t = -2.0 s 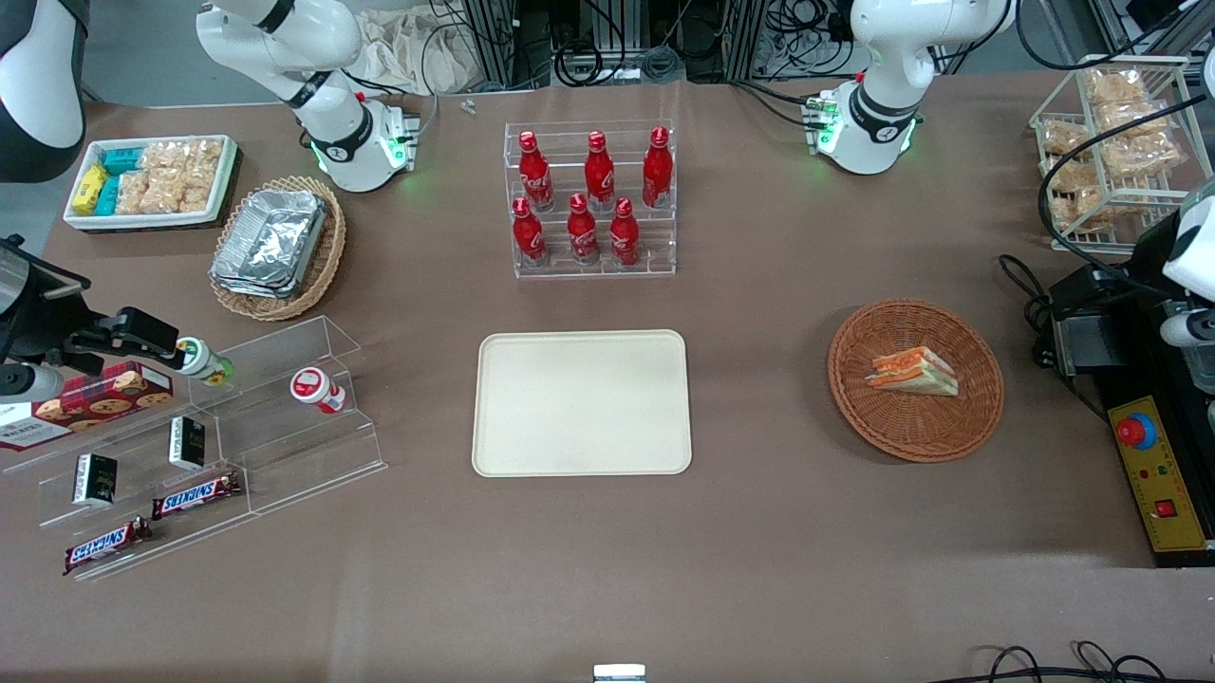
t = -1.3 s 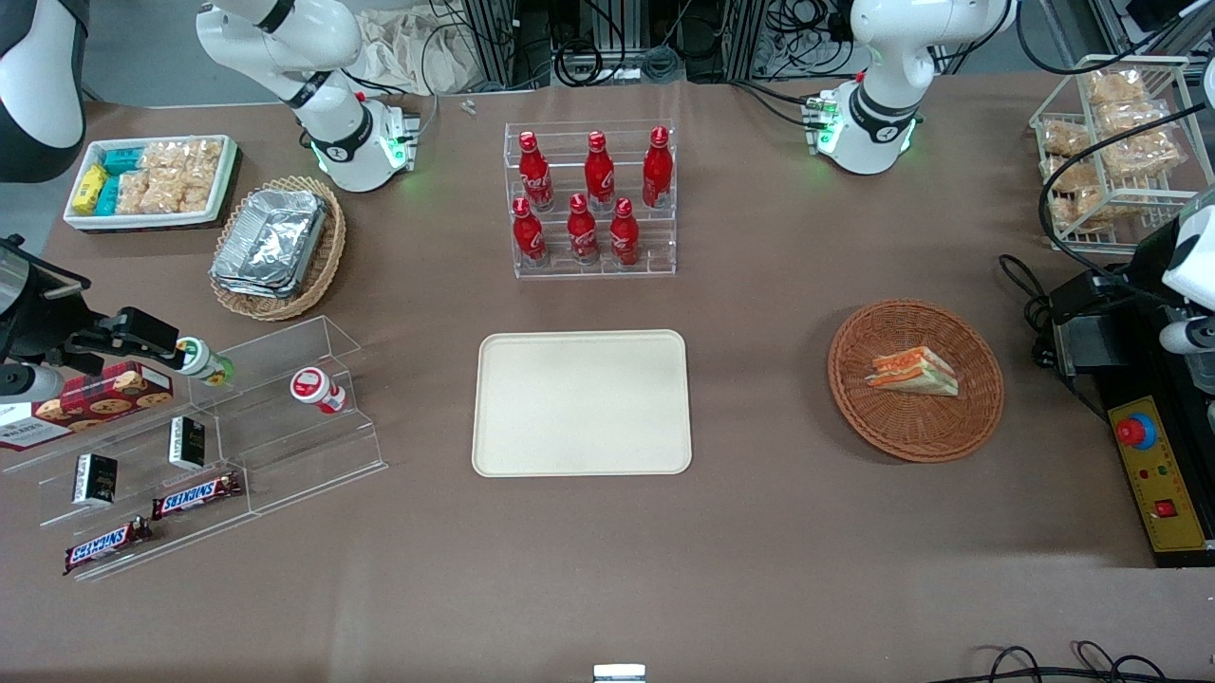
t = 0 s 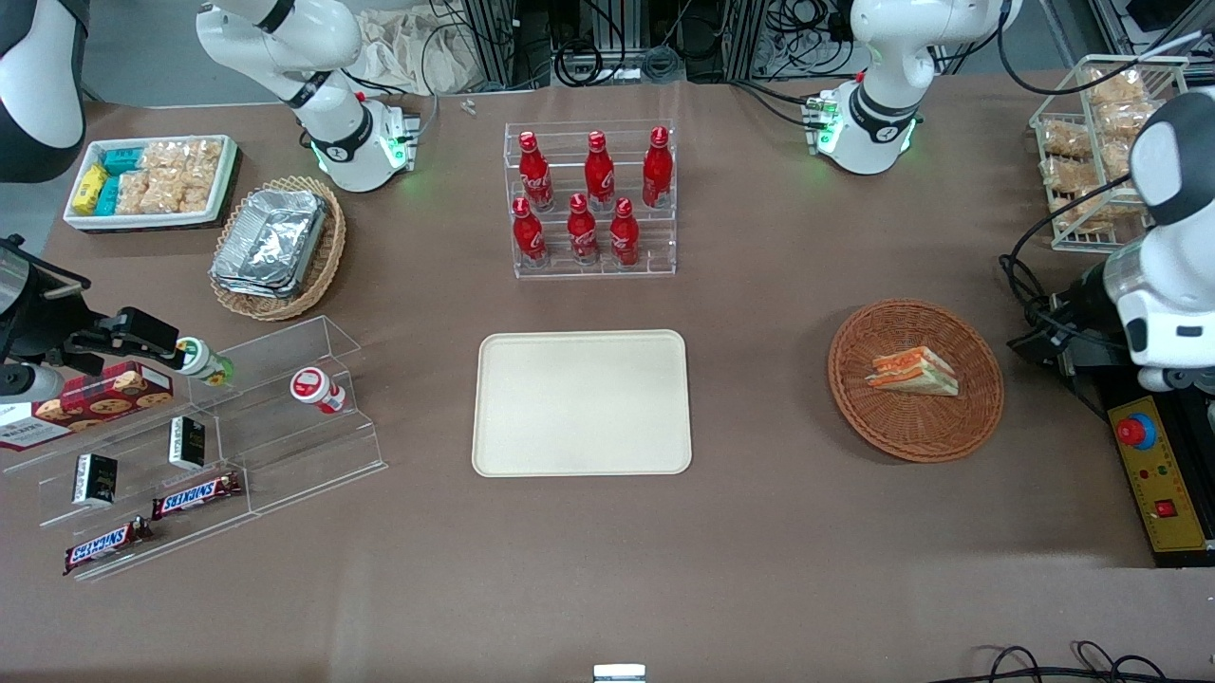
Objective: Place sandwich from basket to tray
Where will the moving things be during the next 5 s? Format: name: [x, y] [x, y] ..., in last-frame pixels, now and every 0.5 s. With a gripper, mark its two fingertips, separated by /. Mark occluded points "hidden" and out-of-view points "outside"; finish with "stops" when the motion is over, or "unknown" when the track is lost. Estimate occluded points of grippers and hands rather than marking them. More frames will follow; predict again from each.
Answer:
triangular sandwich: [915, 372] [915, 372] [915, 372] [915, 372] [915, 372] [915, 372] [915, 373] [915, 377] [900, 368] [877, 354] [854, 340]
gripper: [1017, 350]/[1061, 305] [973, 378]/[998, 325] [950, 390]/[966, 340] [934, 376]/[948, 326] [930, 386]/[941, 336] [924, 384]/[935, 336] [921, 382]/[928, 345] [925, 376]/[927, 367] [936, 363]/[939, 354] [945, 354]/[951, 346] [864, 330]/[872, 324]

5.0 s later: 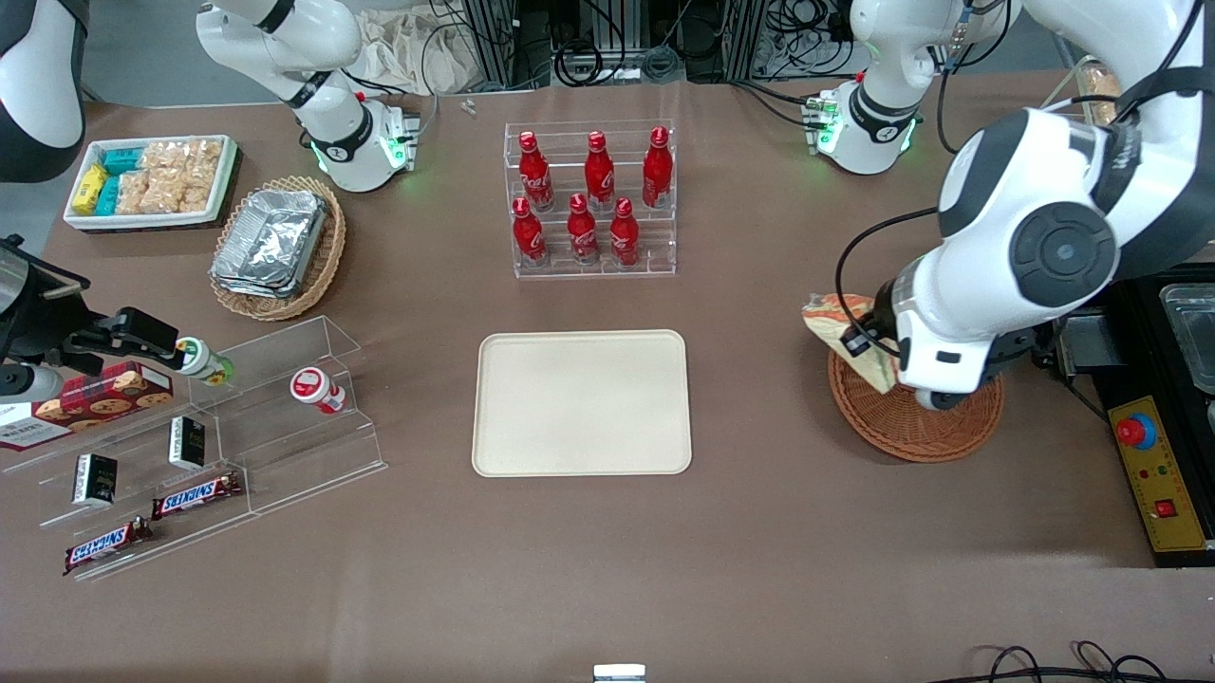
triangular sandwich: [852, 340] [775, 348] hidden hidden hidden [657, 393] hidden [657, 393] stops
gripper: [861, 330]/[869, 324] [774, 336]/[783, 332] [705, 351]/[714, 349] [671, 362]/[679, 361] [662, 374]/[670, 375] [658, 377]/[667, 378] [642, 378]/[683, 380] [678, 385]/[737, 382] [804, 381]/[866, 359] [958, 375]/[1016, 338] [1046, 361]/[1113, 333]

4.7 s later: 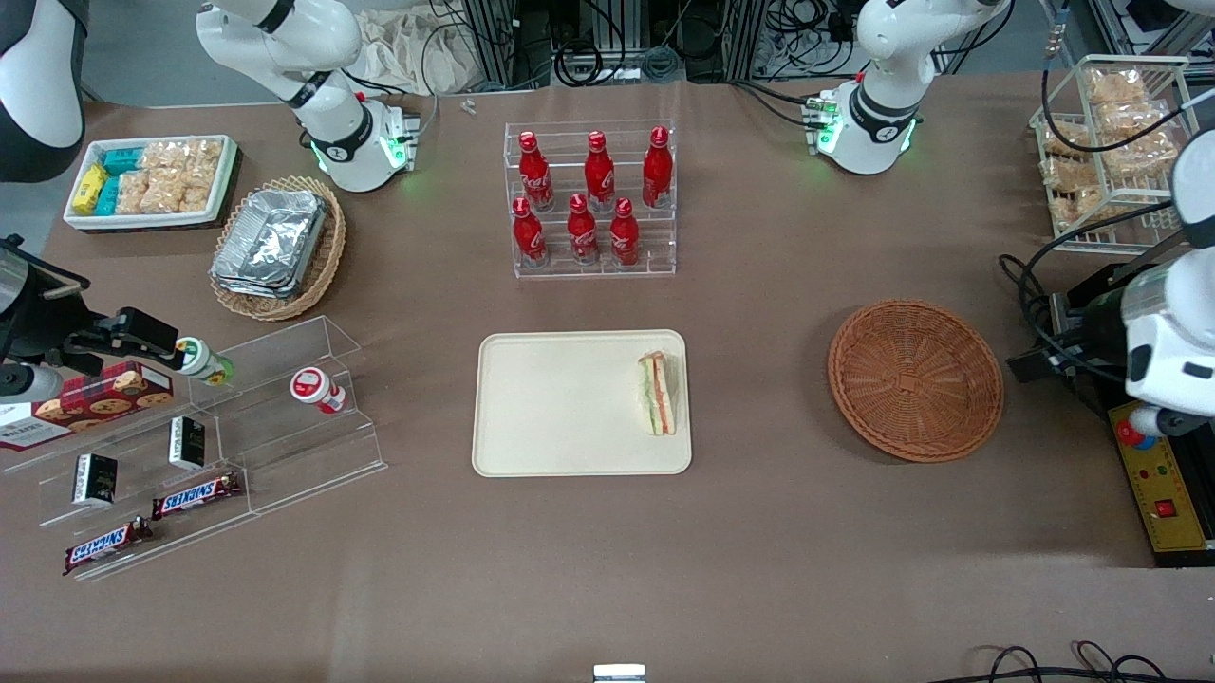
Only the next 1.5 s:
gripper: [1016, 369]/[1078, 336] [1067, 355]/[1138, 330] [1081, 348]/[1155, 326] [1090, 347]/[1165, 326]

